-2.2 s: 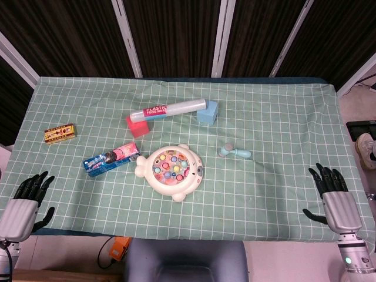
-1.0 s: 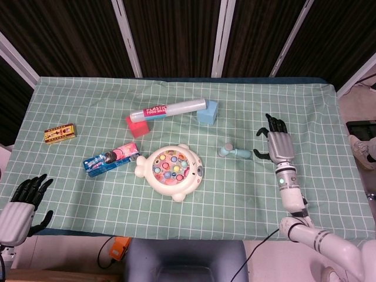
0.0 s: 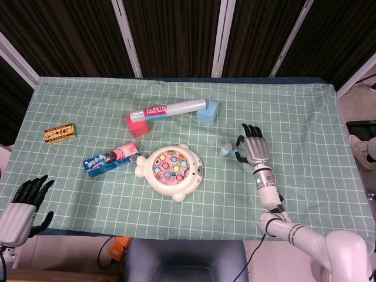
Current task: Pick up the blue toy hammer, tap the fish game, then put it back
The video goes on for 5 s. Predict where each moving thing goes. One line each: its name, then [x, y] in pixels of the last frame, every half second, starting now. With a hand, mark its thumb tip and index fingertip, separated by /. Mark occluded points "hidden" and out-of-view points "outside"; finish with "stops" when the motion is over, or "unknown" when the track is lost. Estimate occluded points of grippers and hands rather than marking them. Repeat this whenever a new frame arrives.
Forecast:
light blue toy hammer: [234, 152] [234, 152] [234, 152] [234, 152] [234, 152] [235, 151] [235, 150] [236, 150] [235, 149] [231, 148] [211, 155]
right robot hand: [236, 152]/[237, 146] [233, 153]/[234, 147] [232, 153]/[234, 147] [232, 153]/[233, 148] [231, 153]/[233, 148] [232, 153]/[234, 149] [232, 153]/[234, 149] [233, 153]/[234, 149] [232, 153]/[234, 148] [229, 152]/[231, 147] [211, 159]/[212, 152]

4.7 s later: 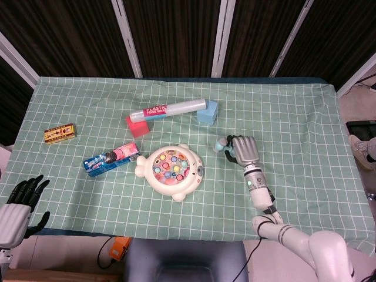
light blue toy hammer: [229, 147] [200, 160] [177, 168] [175, 169] [176, 170] [183, 162] [187, 161] [196, 156] [223, 152] [244, 157] [243, 164]
left robot hand: [48, 212]/[49, 180] [47, 212]/[48, 180] [42, 213]/[42, 181] [42, 214]/[42, 182] [42, 214]/[42, 182] [43, 214]/[42, 182] [43, 214]/[43, 182] [43, 214]/[42, 182] [45, 214]/[45, 182] stops
right robot hand: [226, 151]/[229, 146] [200, 164]/[200, 156] [177, 175]/[173, 163] [175, 176]/[170, 163] [176, 177]/[171, 164] [184, 170]/[179, 158] [187, 169]/[182, 157] [195, 161]/[192, 151] [222, 155]/[223, 148] [243, 161]/[243, 155] [241, 167]/[242, 160]

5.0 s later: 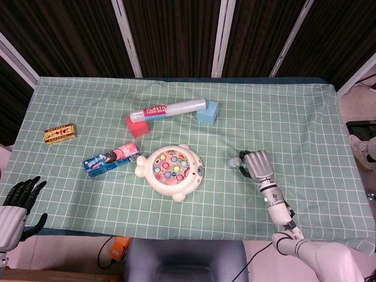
light blue toy hammer: [243, 164] [245, 166] [248, 167] [250, 167] [250, 167] [251, 166] [251, 164] [252, 162] [253, 160] [253, 158] [253, 156]
right robot hand: [241, 167]/[242, 160] [243, 169]/[244, 163] [244, 170]/[246, 164] [246, 170]/[248, 164] [247, 170]/[248, 162] [247, 169]/[248, 159] [248, 167]/[249, 155] [249, 166]/[249, 151] [250, 165]/[250, 149] [249, 163]/[251, 147] [249, 160]/[252, 146]

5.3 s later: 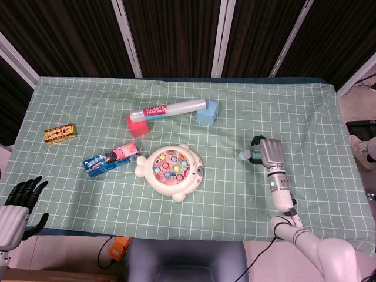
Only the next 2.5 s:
right robot hand: [248, 159]/[253, 145] [249, 157]/[253, 145] [250, 157]/[254, 145] [252, 158]/[255, 145] [271, 179]/[276, 154] [295, 206]/[303, 166]

